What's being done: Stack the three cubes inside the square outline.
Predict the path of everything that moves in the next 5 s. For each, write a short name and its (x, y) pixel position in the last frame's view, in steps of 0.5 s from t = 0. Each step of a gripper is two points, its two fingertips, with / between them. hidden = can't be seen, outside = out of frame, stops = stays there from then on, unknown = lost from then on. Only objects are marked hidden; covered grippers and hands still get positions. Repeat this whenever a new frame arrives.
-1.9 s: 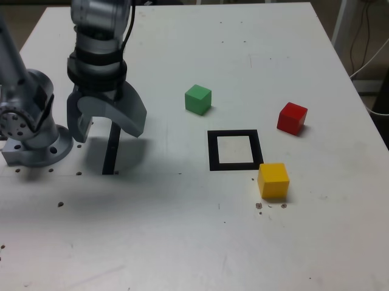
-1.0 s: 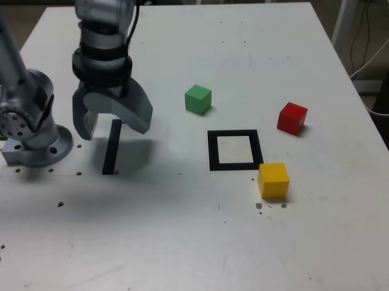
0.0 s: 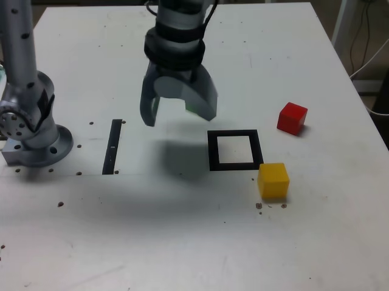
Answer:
red cube: (292, 118) (292, 118) (292, 118) (292, 118) (292, 118) (292, 118) (292, 118) (292, 118) (291, 118) (289, 117) (286, 112)
gripper: (209, 129)/(156, 117) (251, 122)/(197, 109) (288, 117)/(235, 104) (316, 113)/(264, 102) (323, 117)/(273, 105) (327, 122)/(278, 101) (325, 128)/(279, 106) (318, 138)/(278, 117) (300, 133)/(278, 121) (301, 134)/(280, 122) (302, 127)/(279, 116)

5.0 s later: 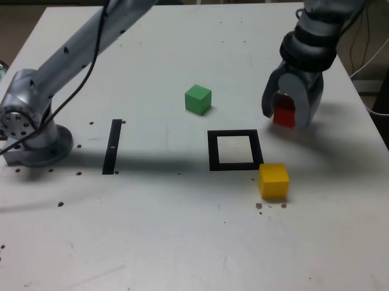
red cube: (286, 112) (249, 109) (229, 119) (229, 132) (232, 139) (233, 142) stops
gripper: (302, 127)/(279, 116) (261, 118)/(236, 109) (241, 138)/(215, 133) (244, 145)/(218, 140) (245, 153)/(220, 148) (267, 158)/(218, 148) (264, 138)/(212, 132) (259, 124)/(206, 118) (271, 139)/(214, 128) (294, 169)/(234, 155) (298, 177)/(238, 164)

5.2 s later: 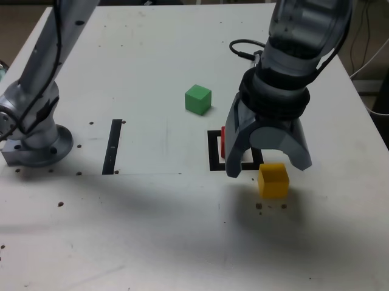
yellow cube: (274, 181) (274, 181) (274, 181) (274, 181) (273, 181) (269, 169) (259, 147) (249, 138) (239, 129) (234, 124) (235, 127)
gripper: (294, 176)/(235, 165) (302, 186)/(245, 176) (299, 198)/(248, 187) (281, 192)/(255, 186) (282, 191)/(258, 186) (283, 189)/(259, 184) (267, 147)/(241, 141) (250, 134)/(226, 129) (244, 132)/(221, 128) (261, 139)/(221, 131) (272, 141)/(219, 130)

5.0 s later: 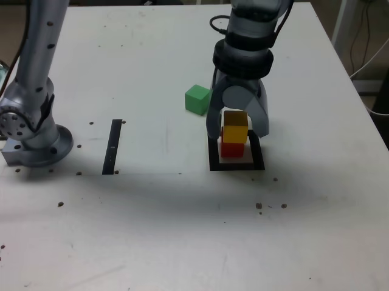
gripper: (272, 141)/(219, 130) (266, 118)/(212, 109) (257, 109)/(202, 102) (235, 94)/(186, 87) (230, 93)/(183, 86) (231, 95)/(187, 80) (224, 107)/(183, 88) (223, 118)/(186, 101) (206, 110)/(188, 103) (206, 110)/(189, 103) (206, 107)/(188, 100)

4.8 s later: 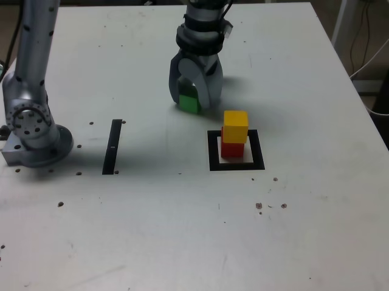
green cube: (191, 99) (197, 85) (202, 71) (218, 77) (226, 91) (231, 100) (235, 105) (238, 109) stops
gripper: (206, 111)/(189, 103) (213, 93)/(193, 87) (218, 81)/(195, 77) (232, 91)/(208, 87) (240, 103)/(215, 98) (243, 112)/(219, 107) (260, 116)/(223, 109) (271, 120)/(221, 110) (277, 86)/(219, 81) (267, 81)/(210, 75) (193, 88)/(137, 80)

